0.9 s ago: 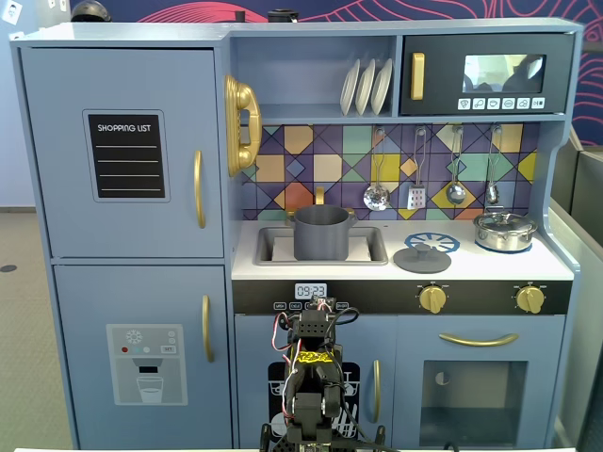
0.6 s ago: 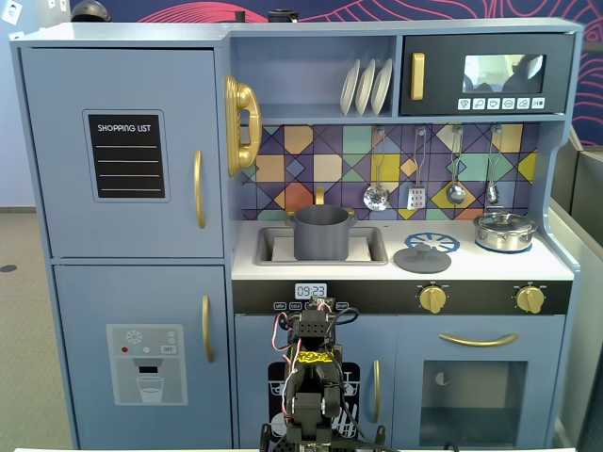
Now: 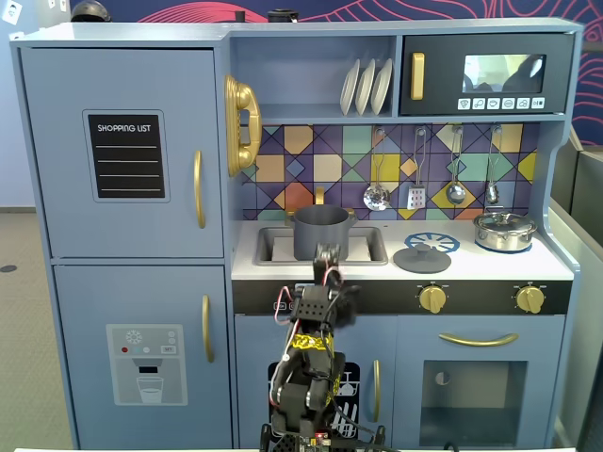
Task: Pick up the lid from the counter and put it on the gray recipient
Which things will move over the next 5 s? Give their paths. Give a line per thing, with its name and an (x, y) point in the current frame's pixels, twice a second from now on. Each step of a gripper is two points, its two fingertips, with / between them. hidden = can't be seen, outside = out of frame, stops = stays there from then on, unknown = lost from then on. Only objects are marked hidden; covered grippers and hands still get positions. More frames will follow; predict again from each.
gray pot lid: (422, 259) (422, 259) (422, 259) (422, 259) (425, 258) (425, 255) (393, 236) (343, 206) (329, 204) (325, 208) (321, 212)
black robot gripper: (328, 289)/(355, 287) (364, 257)/(397, 252) (401, 257)/(429, 254) (413, 252)/(433, 250) (421, 249)/(434, 248) (419, 246)/(428, 244) (386, 227)/(395, 225) (337, 198)/(346, 198) (323, 195)/(333, 195) (319, 199)/(329, 199) (316, 209)/(329, 209)

